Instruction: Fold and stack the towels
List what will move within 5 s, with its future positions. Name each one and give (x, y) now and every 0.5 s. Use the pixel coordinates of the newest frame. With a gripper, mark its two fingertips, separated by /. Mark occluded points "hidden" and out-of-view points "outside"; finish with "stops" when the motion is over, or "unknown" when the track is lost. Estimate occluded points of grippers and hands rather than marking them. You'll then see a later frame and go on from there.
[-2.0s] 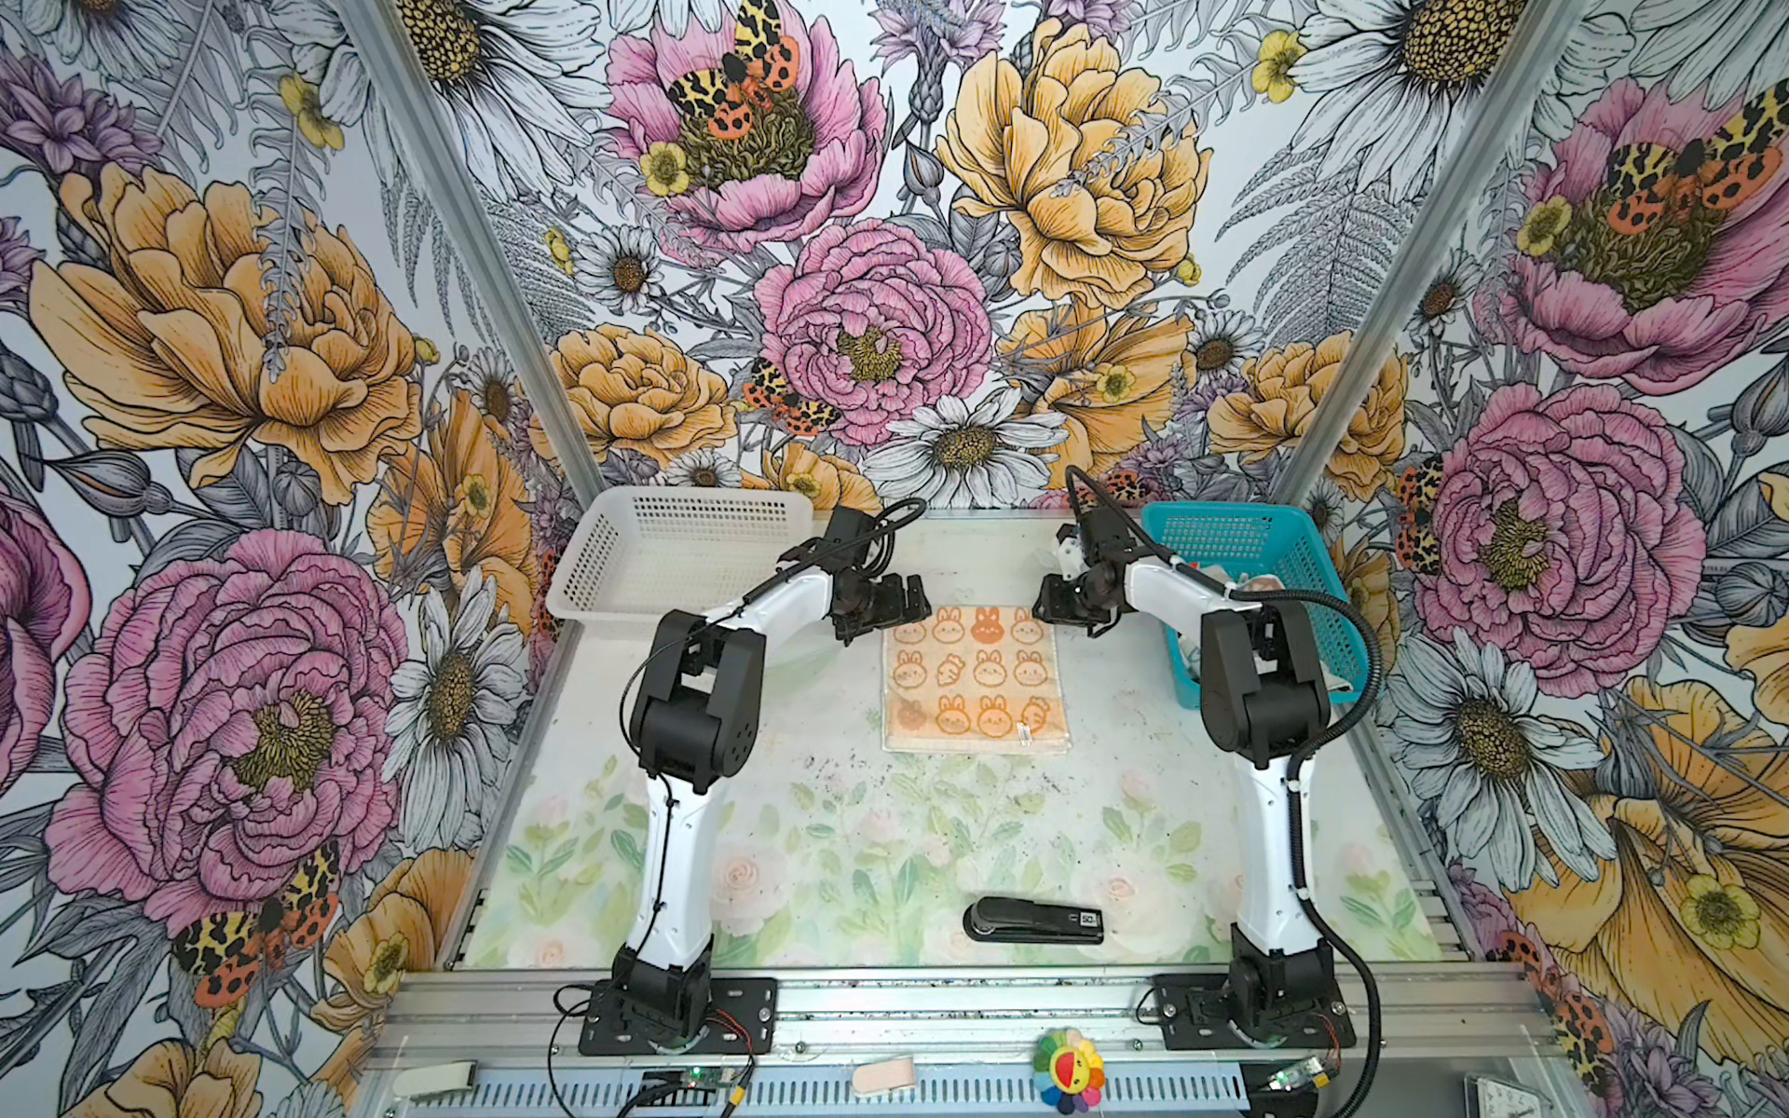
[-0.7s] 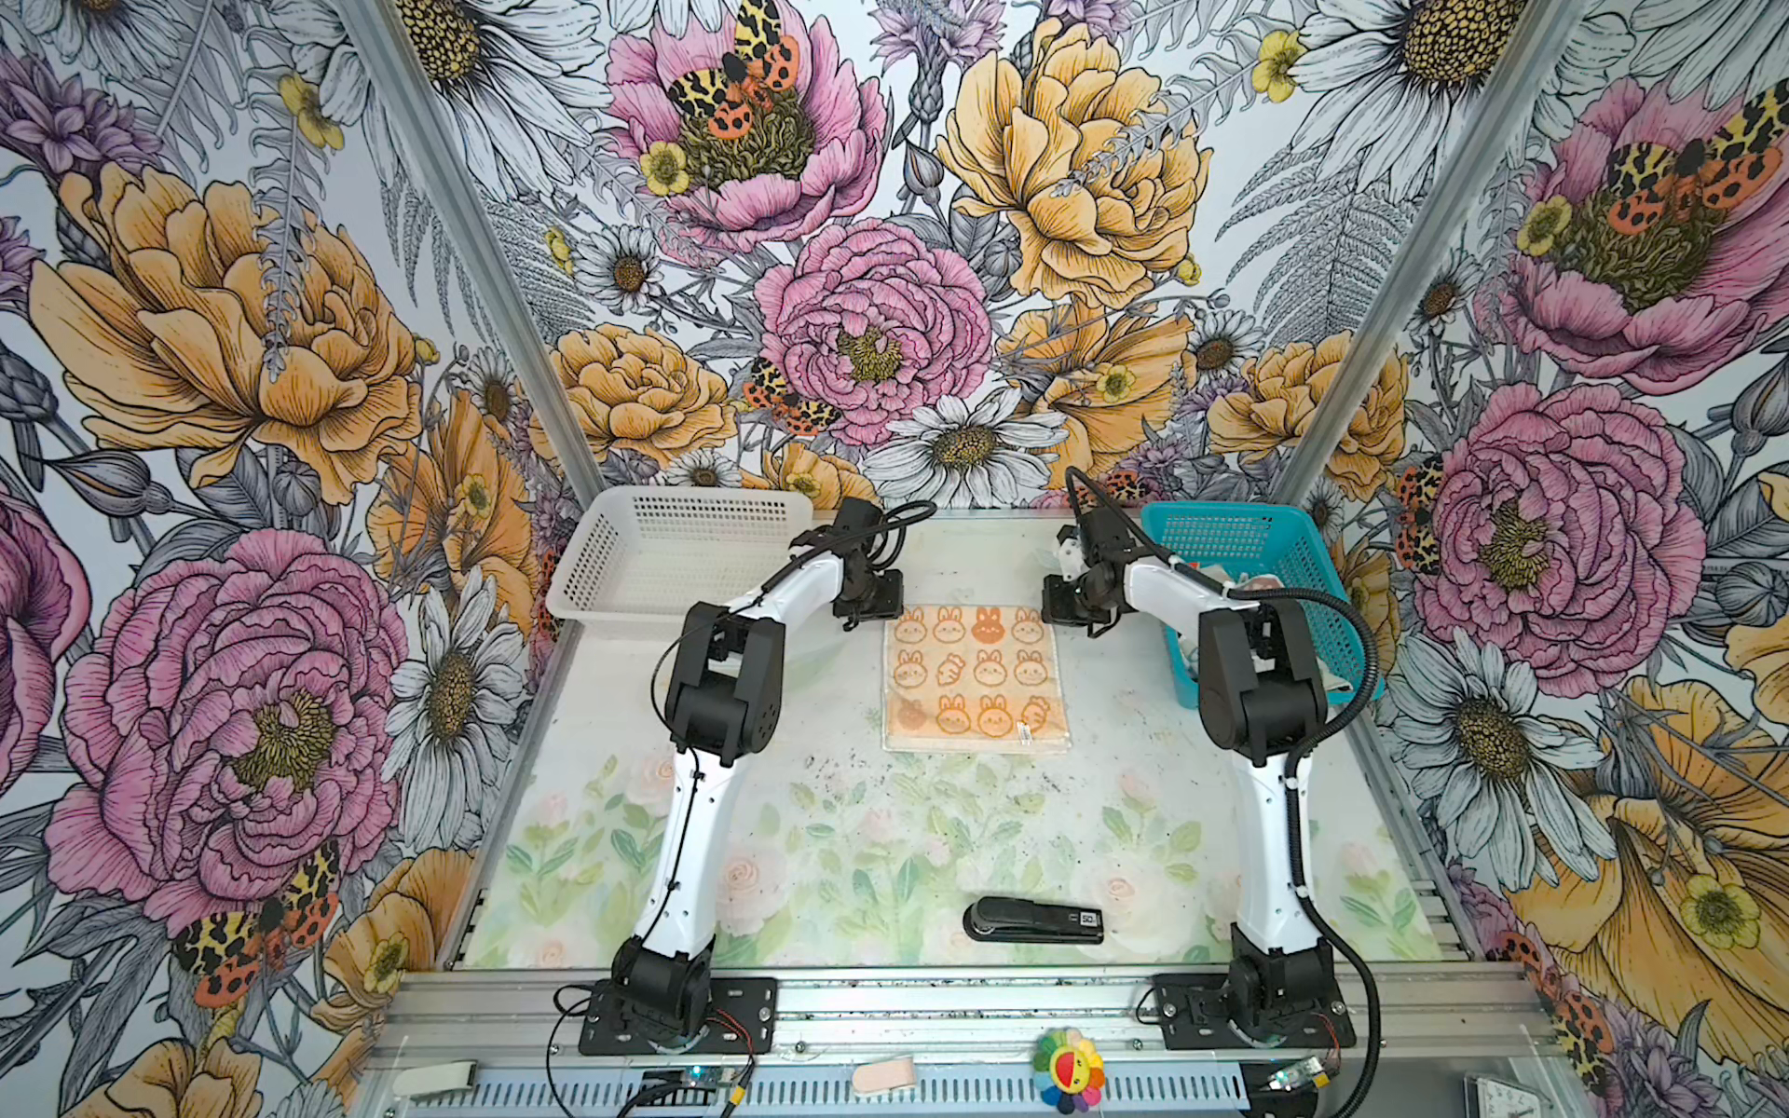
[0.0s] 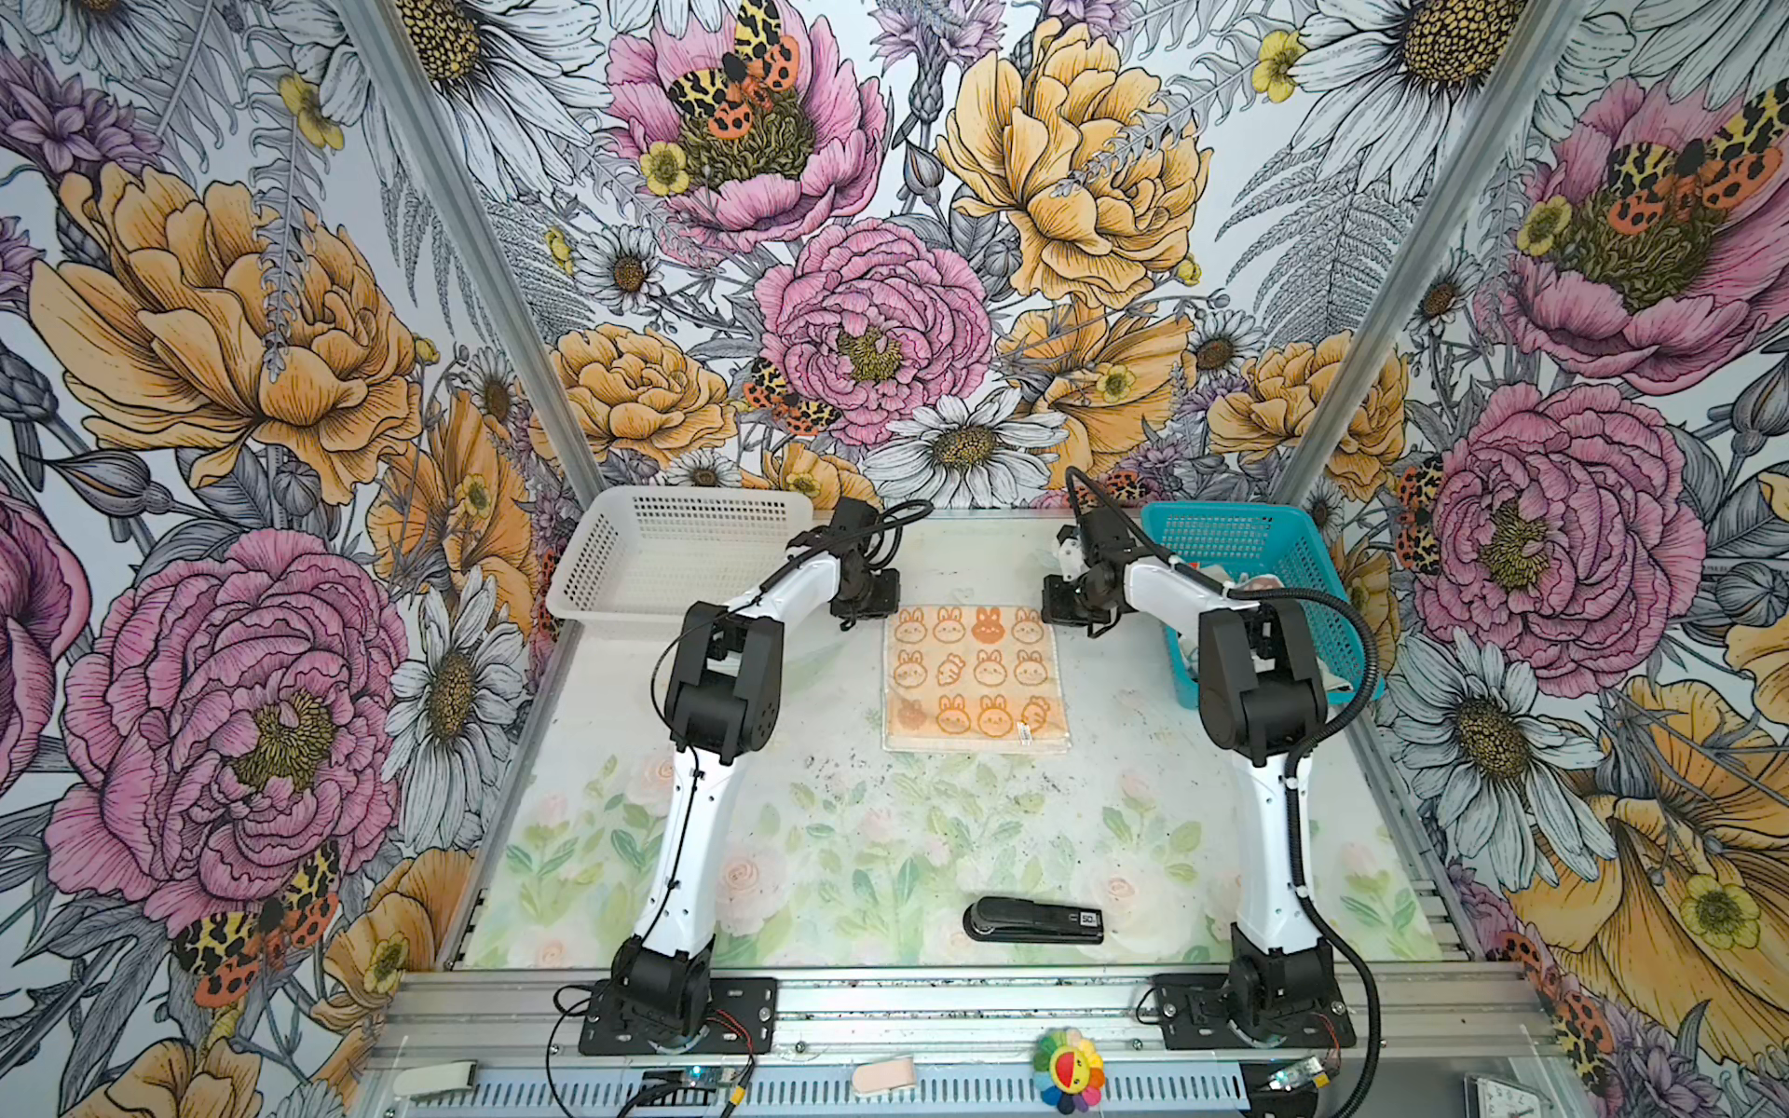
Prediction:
left gripper: (897, 612)/(897, 595) (897, 610)/(897, 601) (894, 594)/(894, 586) (888, 628)/(888, 620) (887, 662)/(887, 654) (889, 682)/(889, 674) (891, 687)/(891, 679) (894, 702)/(894, 694) (917, 694)/(913, 670) (947, 699)/(934, 666) (956, 691)/(939, 658)
right gripper: (1045, 615)/(1045, 598) (1045, 615)/(1045, 604) (1049, 604)/(1049, 593) (1055, 635)/(1055, 624) (1058, 671)/(1058, 661) (1060, 696)/(1060, 688) (1064, 698)/(1064, 690) (1065, 713)/(1065, 705) (1052, 700)/(1061, 677) (1019, 711)/(1039, 679) (1002, 704)/(1025, 671)

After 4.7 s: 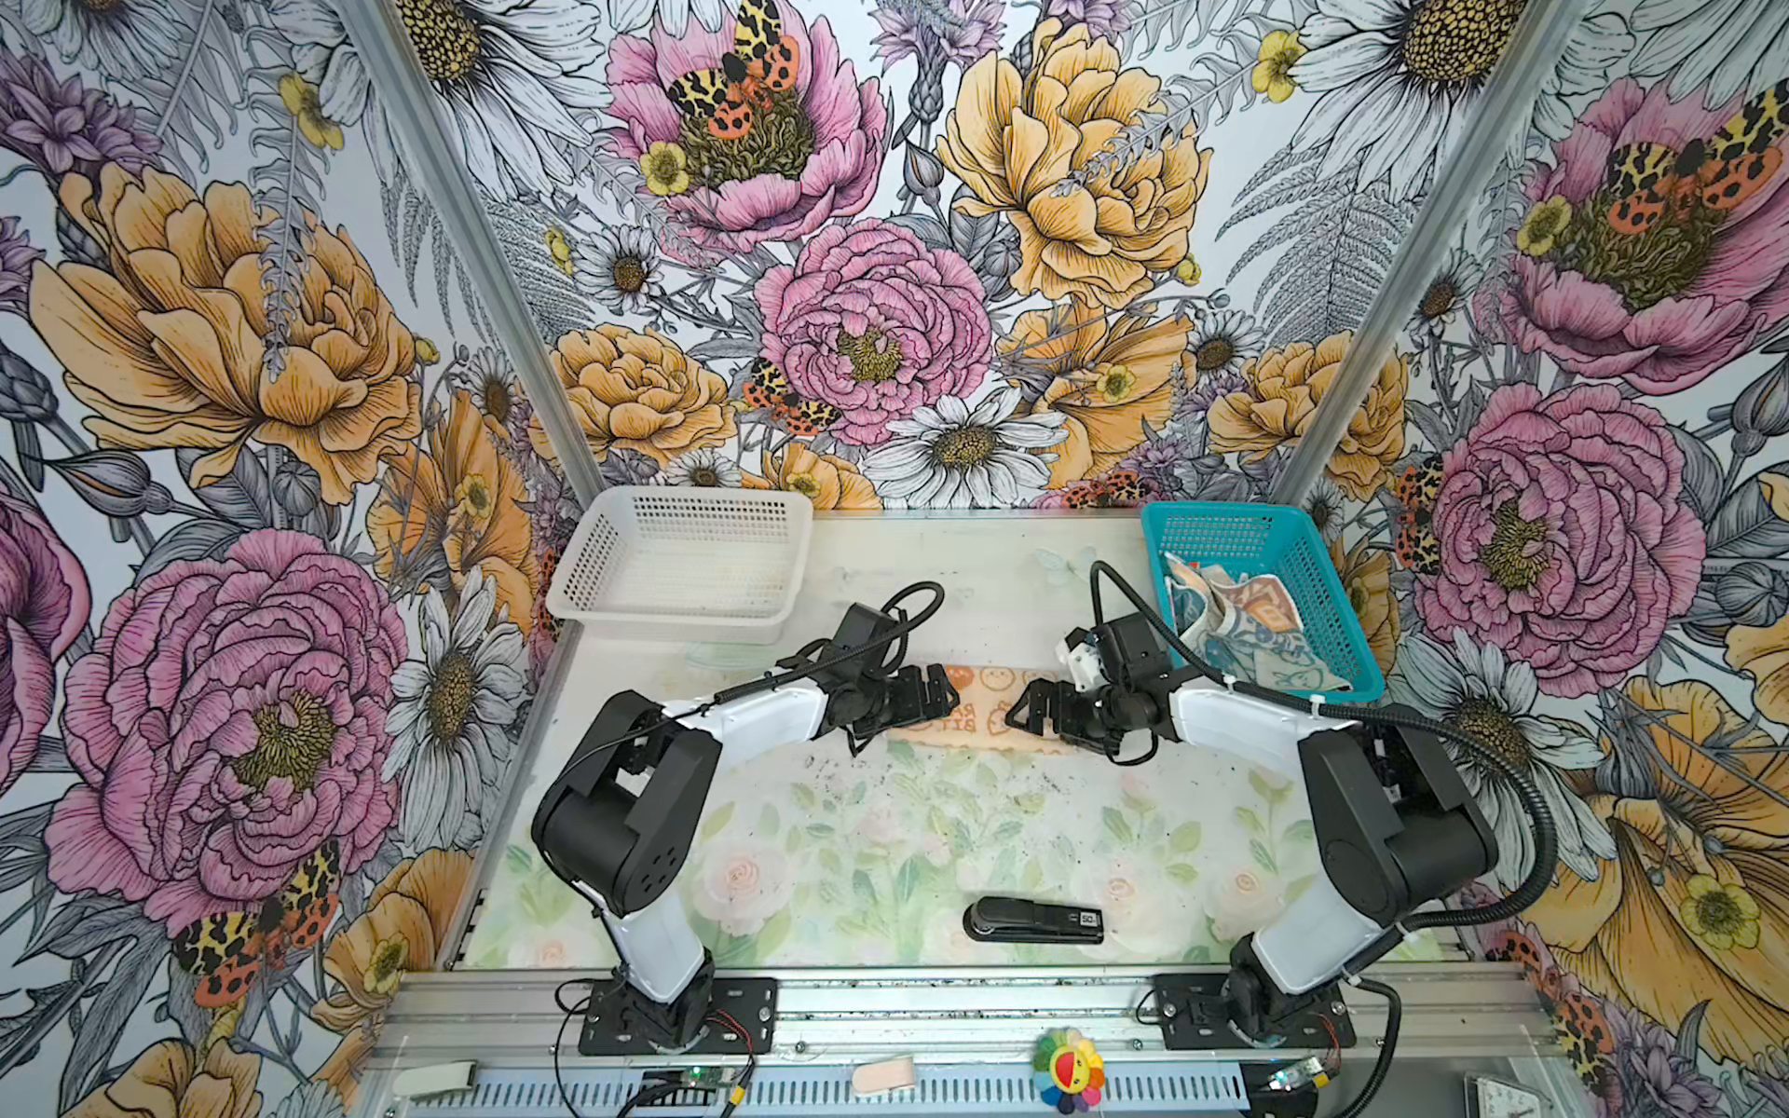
orange bunny-print towel: (978, 707) (978, 707) (978, 707) (978, 707) (978, 707) (977, 707) (974, 706) (971, 705) (912, 653) (840, 589) (785, 549)
left gripper: (956, 704)/(939, 671) (956, 685)/(939, 651) (956, 665)/(939, 631) (948, 669)/(935, 635) (934, 689)/(927, 656) (922, 701)/(921, 671) (915, 699)/(918, 677) (907, 696)/(915, 683) (860, 643)/(868, 633) (803, 576)/(811, 567) (745, 540)/(753, 532)
right gripper: (1006, 721)/(1029, 688) (999, 695)/(1023, 662) (992, 670)/(1017, 636) (997, 669)/(1022, 636) (1010, 684)/(1033, 653) (1016, 694)/(1039, 663) (1013, 695)/(1037, 664) (1010, 696)/(1035, 665) (983, 664)/(1010, 634) (950, 625)/(980, 596) (916, 592)/(947, 564)

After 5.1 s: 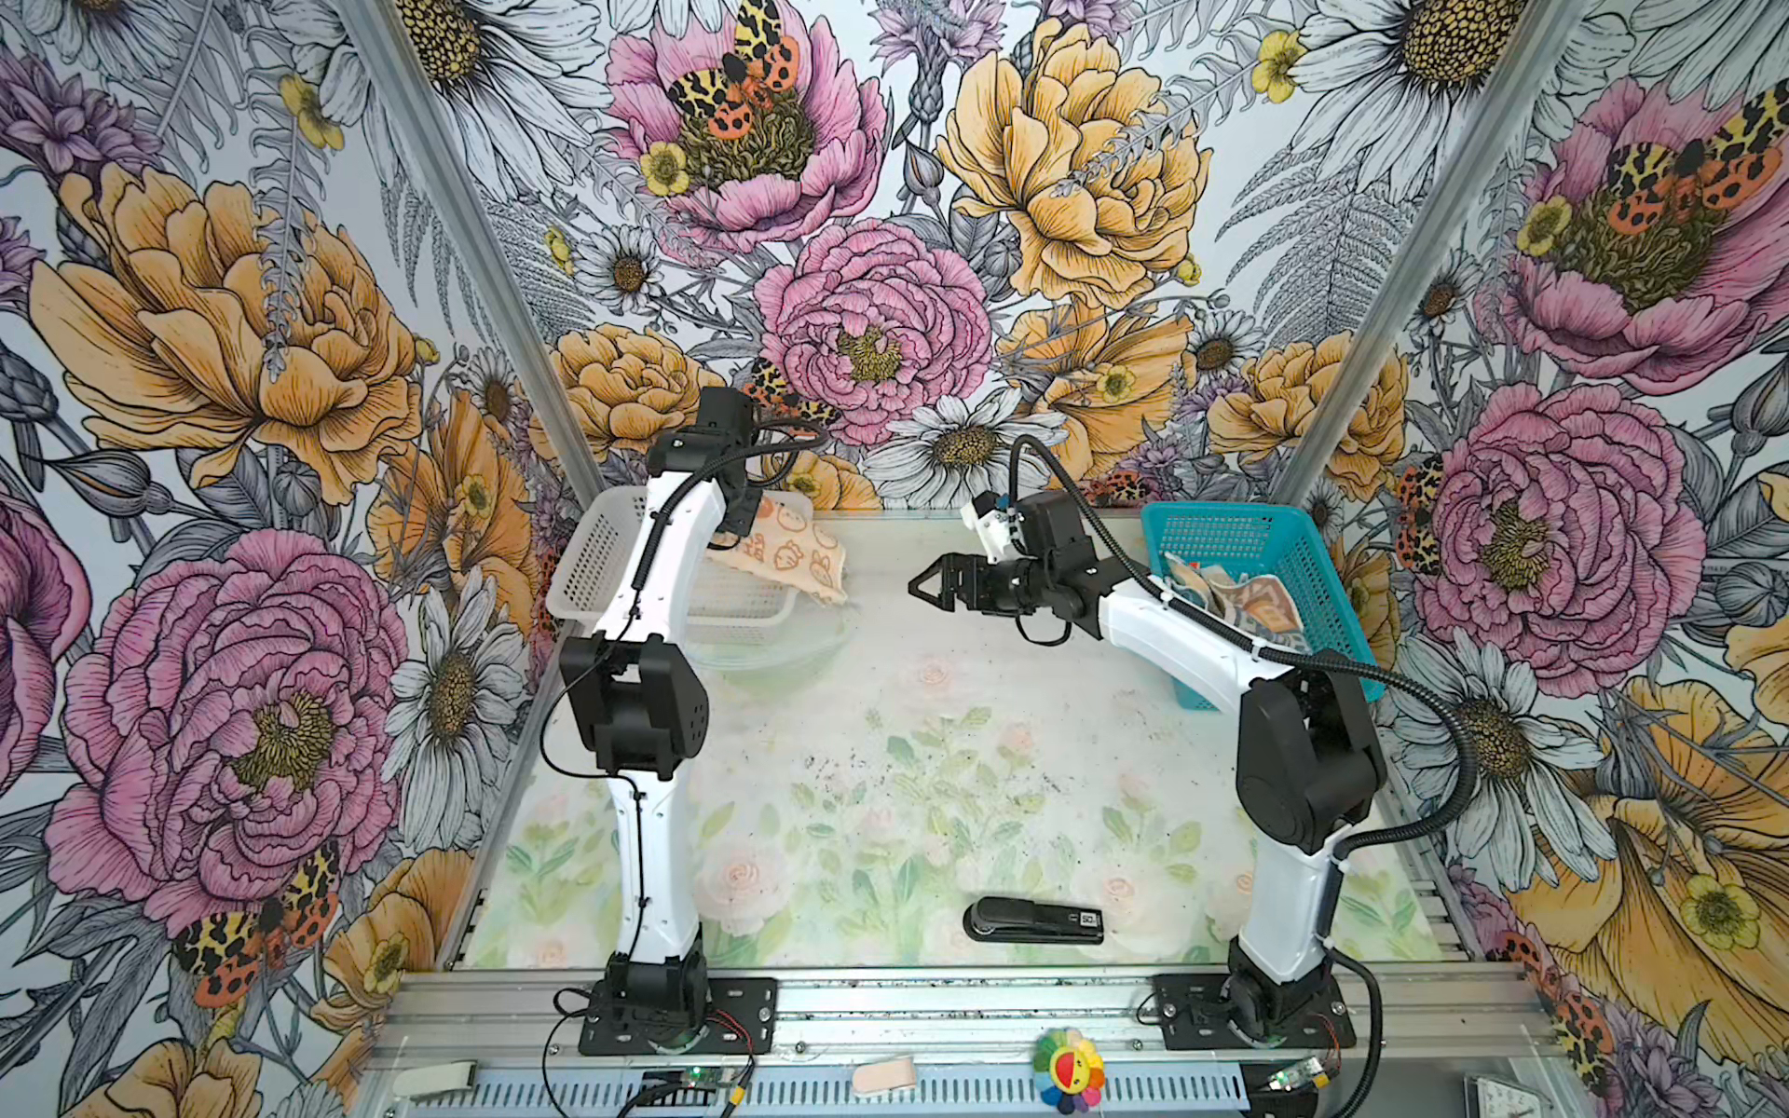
orange bunny-print towel: (780, 548) (757, 562) (716, 584) stops
striped towel with RABBIT lettering: (1235, 601) (1235, 601) (1235, 601) (1235, 601) (1235, 601) (1235, 601) (1235, 601) (1235, 601) (1236, 601) (1238, 601) (1253, 533)
teal and cream patterned towel: (1255, 646) (1255, 646) (1255, 646) (1255, 646) (1255, 646) (1255, 646) (1255, 646) (1255, 646) (1255, 646) (1255, 646) (1221, 624)
left gripper: (732, 542)/(741, 534) (702, 565)/(713, 556) (685, 587)/(696, 579) (679, 587)/(691, 579) (674, 587)/(690, 579) (671, 584)/(696, 579) (718, 486)/(757, 481) (946, 552)/(979, 531) (1053, 591)/(1083, 564) (1081, 612)/(1109, 587) (1058, 593)/(1086, 563)
right gripper: (908, 587)/(939, 559) (858, 573)/(892, 545) (853, 587)/(886, 559) (854, 590)/(888, 561) (855, 593)/(889, 562) (858, 595)/(889, 565) (1037, 511)/(1065, 486) (1159, 577)/(1179, 546) (1216, 604)/(1229, 578) (1231, 604)/(1237, 591) (1247, 495)/(1255, 481)

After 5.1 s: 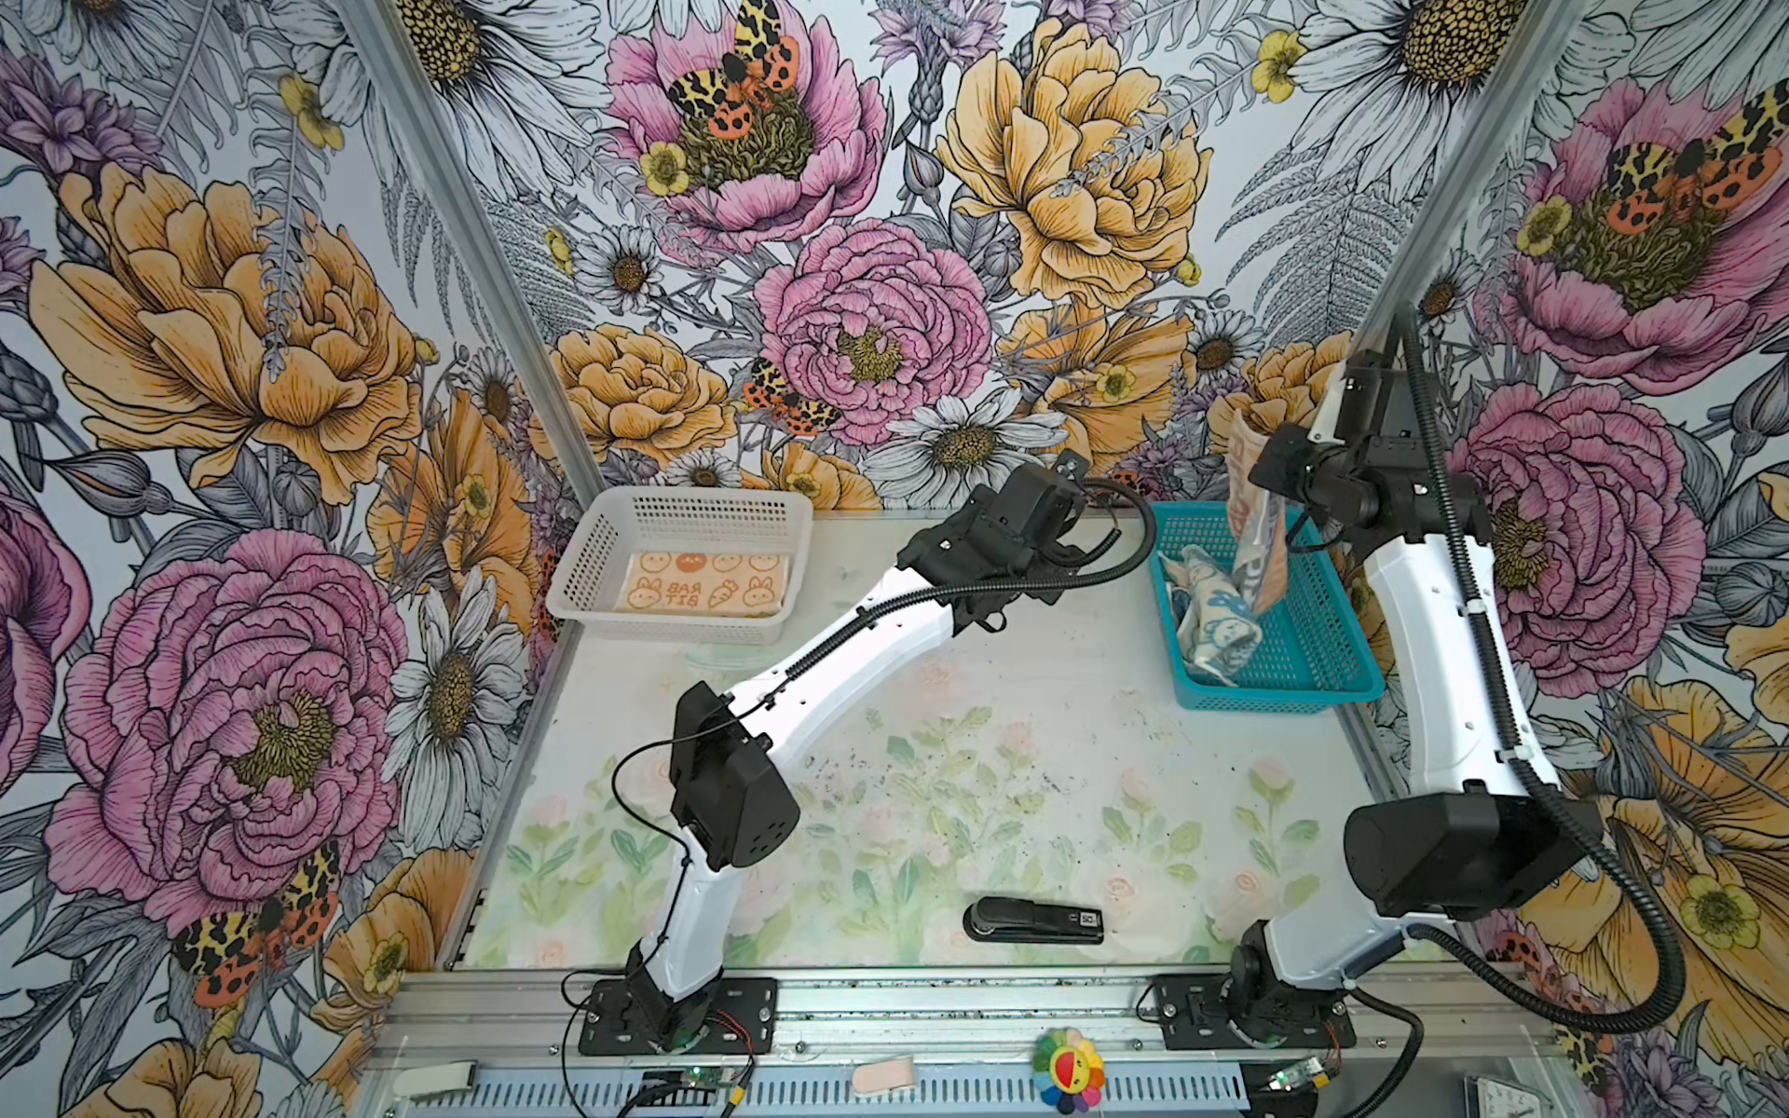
striped towel with RABBIT lettering: (1255, 523) (1115, 495) (1038, 504) (940, 611) (916, 669) stops
teal and cream patterned towel: (1216, 620) (1185, 618) (1181, 615) (1178, 615) (1182, 628) (1182, 631) (1182, 632) (1212, 632) (1244, 632) (1257, 637) (1261, 640)
left gripper: (1054, 590)/(1082, 559) (984, 593)/(1003, 556) (905, 588)/(915, 556) (898, 605)/(904, 569) (913, 625)/(916, 583) (961, 647)/(964, 605) (970, 646)/(972, 604) (976, 646)/(979, 603) (982, 646)/(985, 601) (979, 647)/(982, 603) (967, 656)/(969, 611)
right gripper: (1249, 478)/(1258, 464) (1118, 408)/(1124, 386) (1001, 401)/(1007, 386) (989, 467)/(990, 429) (1070, 571)/(1070, 529) (1136, 610)/(1136, 571) (1138, 612)/(1138, 596) (1202, 605)/(1204, 592) (1270, 597)/(1275, 586) (1272, 595)/(1286, 570) (1146, 585)/(1162, 551)

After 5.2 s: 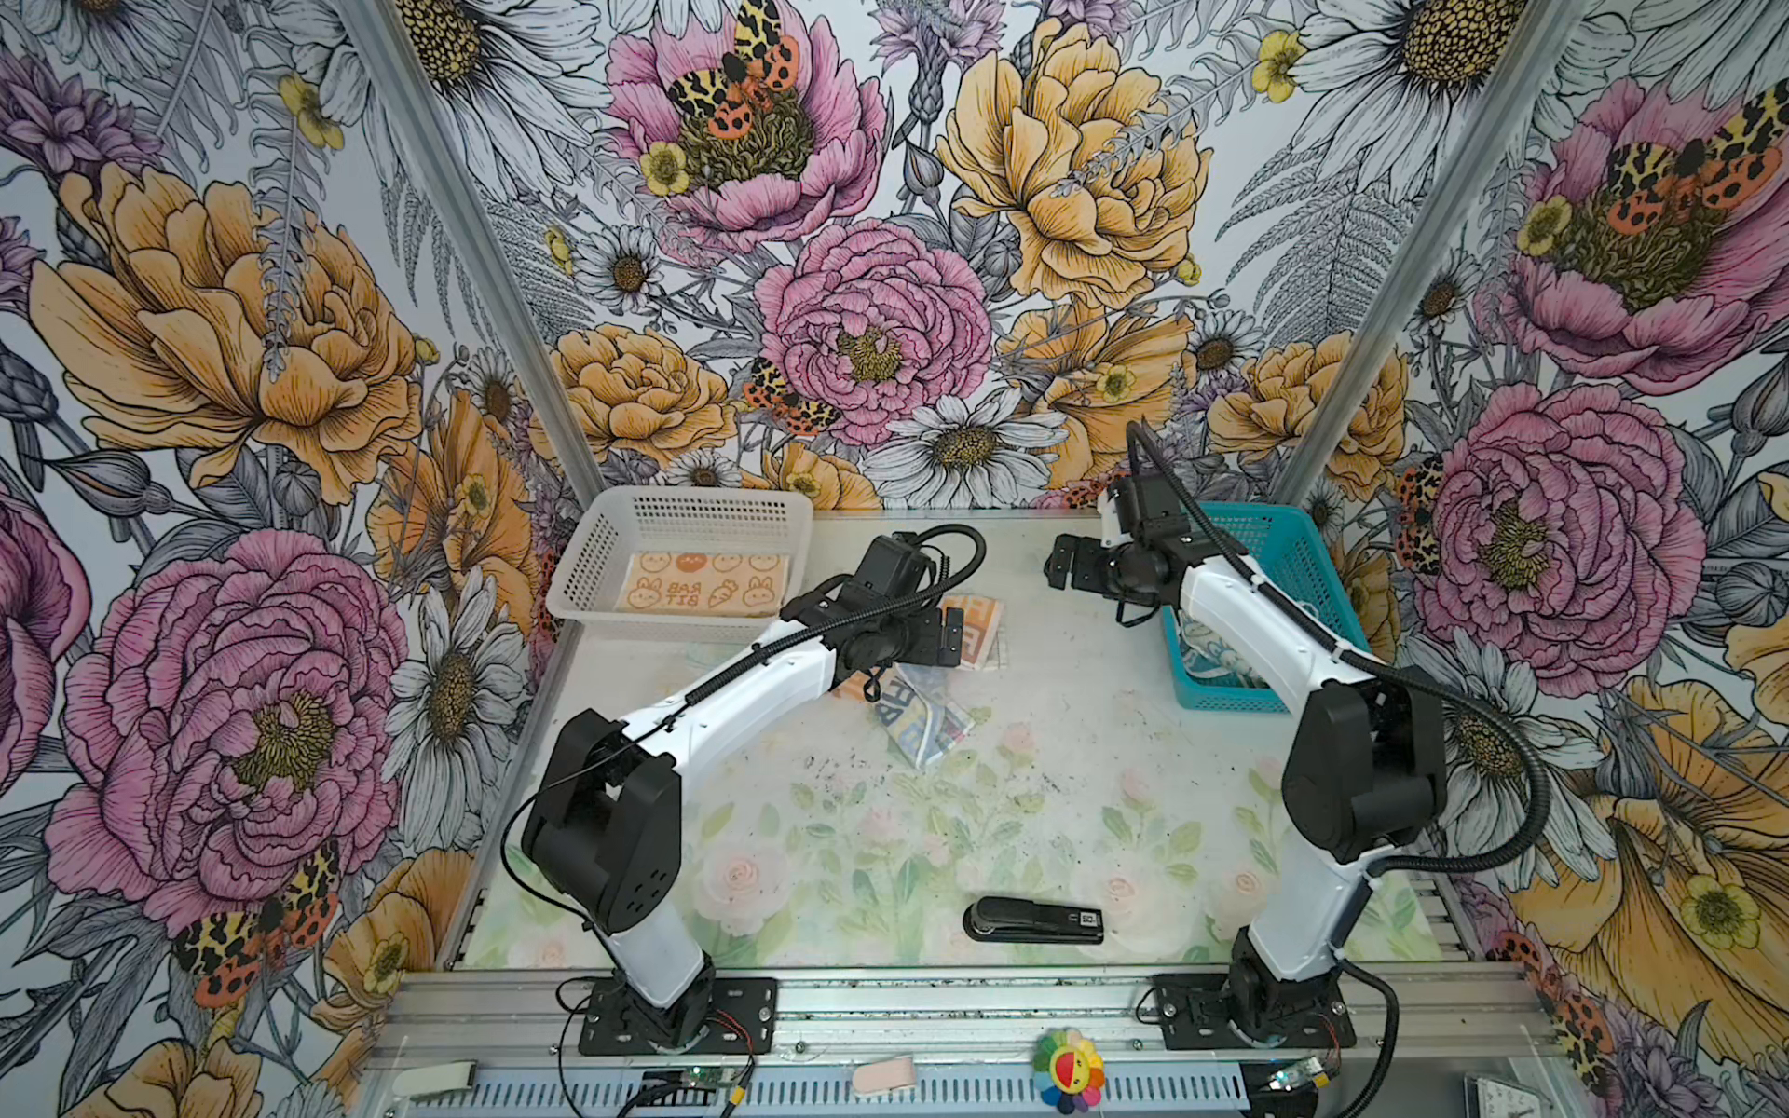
left gripper: (959, 662)/(962, 618) (934, 683)/(937, 639) (925, 690)/(928, 646) (930, 690)/(933, 647) (945, 693)/(949, 651) (976, 699)/(981, 661) (954, 688)/(957, 655) (930, 683)/(932, 648) (899, 672)/(904, 641) (892, 659)/(898, 630) (890, 650)/(895, 624)
right gripper: (1045, 576)/(1059, 542) (991, 593)/(1009, 561) (976, 605)/(987, 587) (969, 603)/(974, 593) (955, 592)/(960, 584) (950, 579)/(955, 570) (948, 580)/(953, 572) (946, 589)/(957, 572) (964, 631)/(985, 601) (974, 649)/(988, 620) (974, 655)/(985, 627)

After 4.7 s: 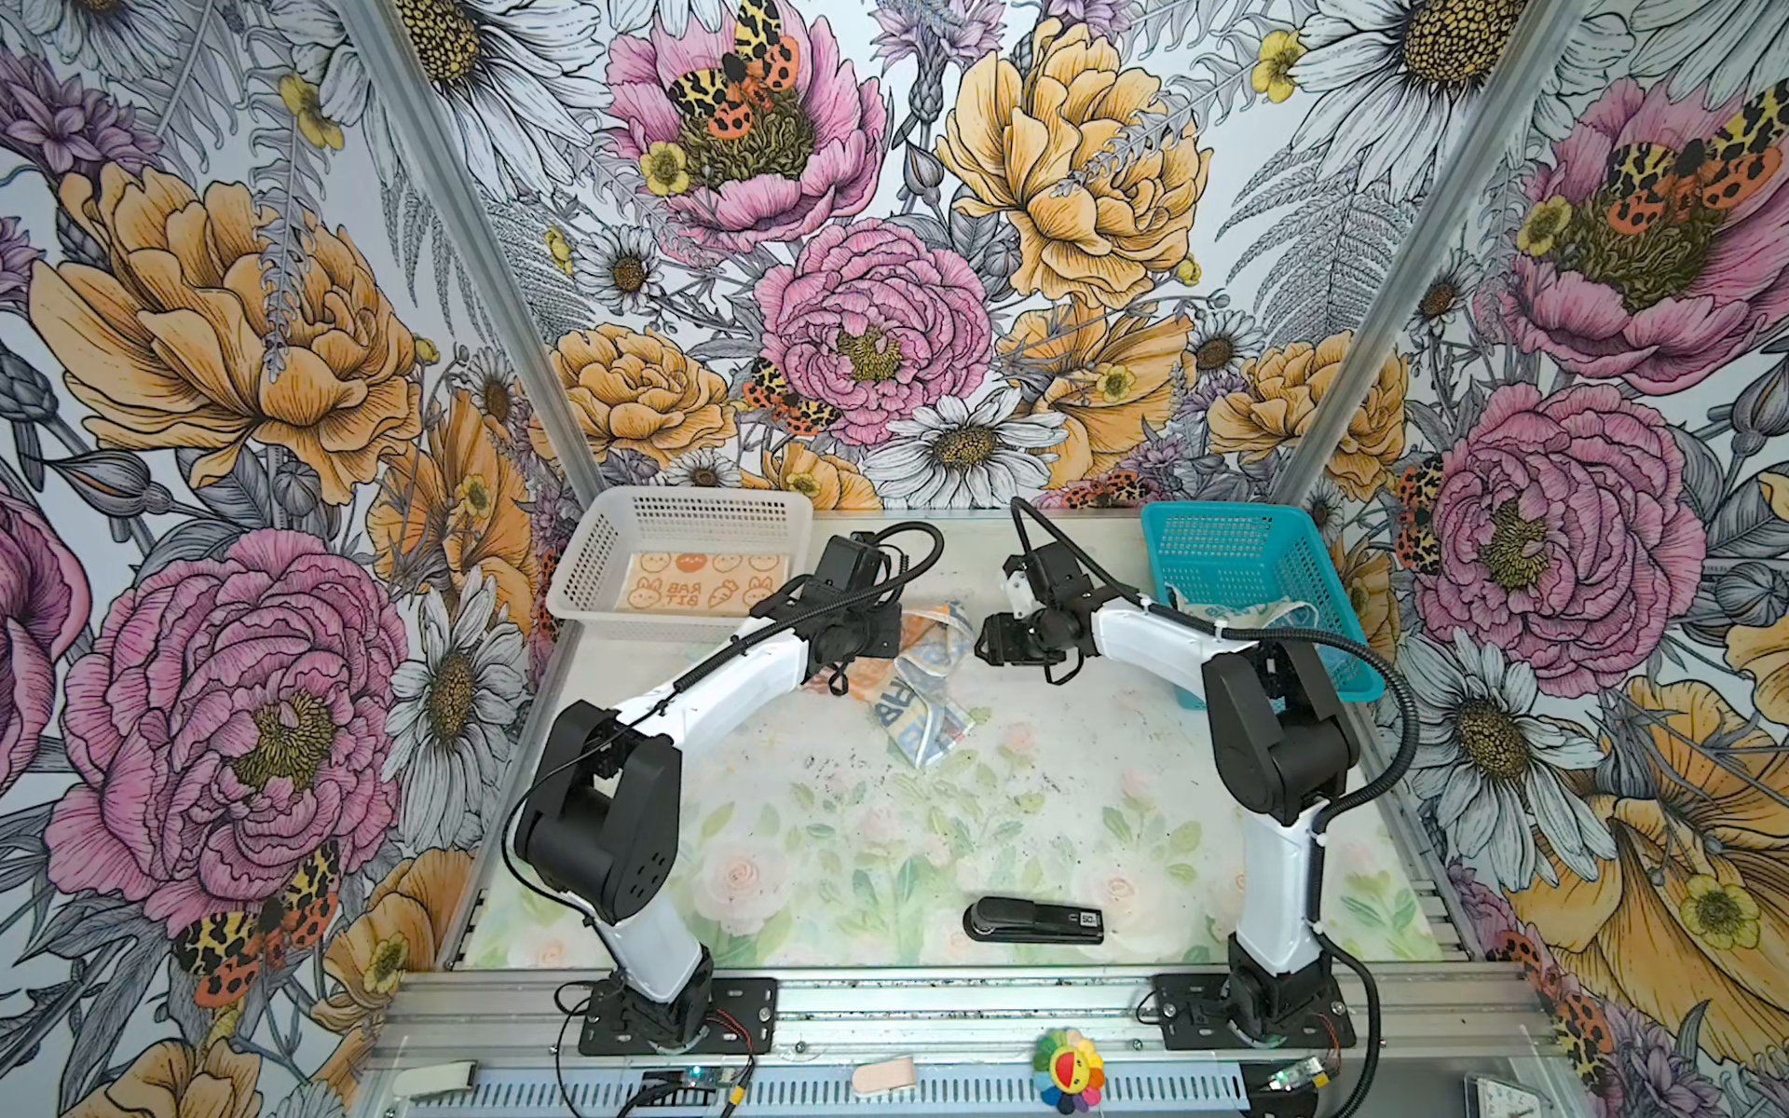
striped towel with RABBIT lettering: (897, 674) (894, 674) (892, 671) (887, 671) (883, 671) (883, 671) (889, 657) (906, 617) (923, 577) (951, 561) (981, 603)
left gripper: (892, 654)/(897, 626) (889, 648)/(894, 623) (878, 643)/(881, 626) (851, 639)/(854, 626) (831, 637)/(834, 626) (826, 637)/(829, 626) (823, 615)/(826, 603) (820, 547)/(821, 535) (816, 479)/(817, 467) (822, 431)/(822, 420) (855, 427)/(855, 415)
right gripper: (976, 651)/(987, 623) (973, 657)/(984, 629) (959, 643)/(970, 618) (940, 634)/(955, 611) (927, 629)/(944, 607) (923, 627)/(937, 608) (936, 604)/(944, 593) (986, 545)/(991, 534) (1035, 486)/(1039, 475) (1093, 434)/(1097, 423) (1120, 414)/(1123, 403)

